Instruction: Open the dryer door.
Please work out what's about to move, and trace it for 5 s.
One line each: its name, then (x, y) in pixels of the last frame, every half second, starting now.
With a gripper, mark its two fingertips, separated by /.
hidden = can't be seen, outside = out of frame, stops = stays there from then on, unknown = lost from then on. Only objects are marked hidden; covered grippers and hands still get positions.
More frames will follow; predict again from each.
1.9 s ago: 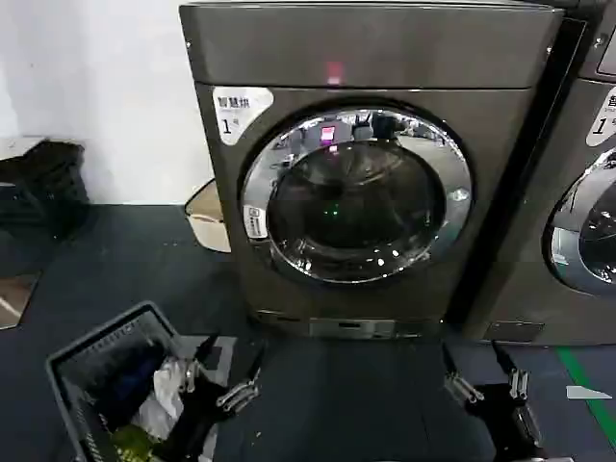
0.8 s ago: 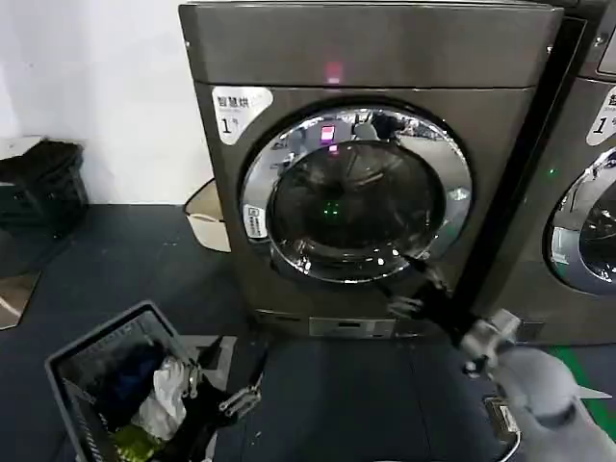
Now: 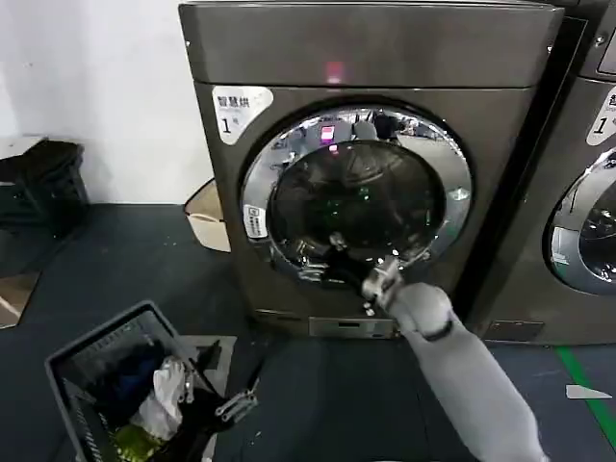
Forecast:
round chrome-rimmed dryer door: (356, 196) (356, 196) (356, 196) (353, 202) (361, 218) (376, 241) (392, 265) (400, 274) (423, 280) (469, 286) (516, 293)
left gripper: (218, 339)/(265, 354) (217, 340)/(263, 355) (217, 340)/(263, 355) (204, 336)/(248, 353) (204, 320)/(244, 337) (214, 295)/(248, 311) (223, 270)/(252, 285) (278, 277)/(308, 302) (342, 291)/(373, 324) (404, 300)/(434, 340) (466, 310)/(496, 355)
right gripper: (281, 262)/(313, 232) (256, 248)/(286, 223) (245, 245)/(272, 221) (237, 267)/(266, 232) (259, 309)/(284, 262) (301, 363)/(317, 304) (343, 417)/(350, 346) (424, 380)/(439, 328) (478, 345)/(500, 308) outside outside

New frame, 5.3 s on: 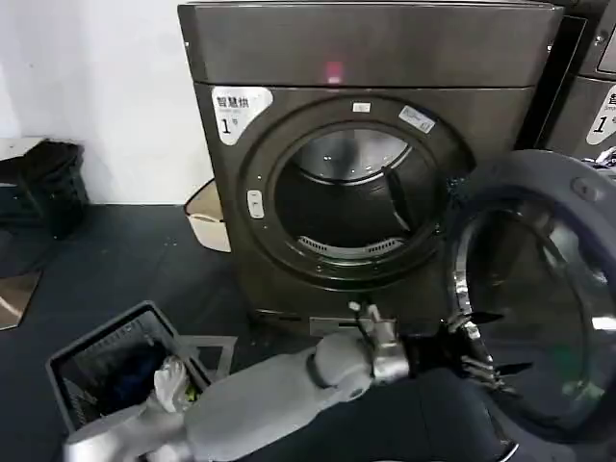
round chrome-rimmed dryer door: (544, 296) (564, 281) (576, 261) (581, 246) (581, 253) stops
left gripper: (503, 316)/(532, 365) (530, 300)/(556, 348) (520, 280)/(547, 323) (501, 261)/(533, 299) (501, 261)/(536, 305) (423, 269)/(456, 316) (316, 297)/(339, 343) (225, 330)/(236, 375) (175, 350)/(174, 398) (162, 359)/(144, 413) (156, 363)/(131, 422)

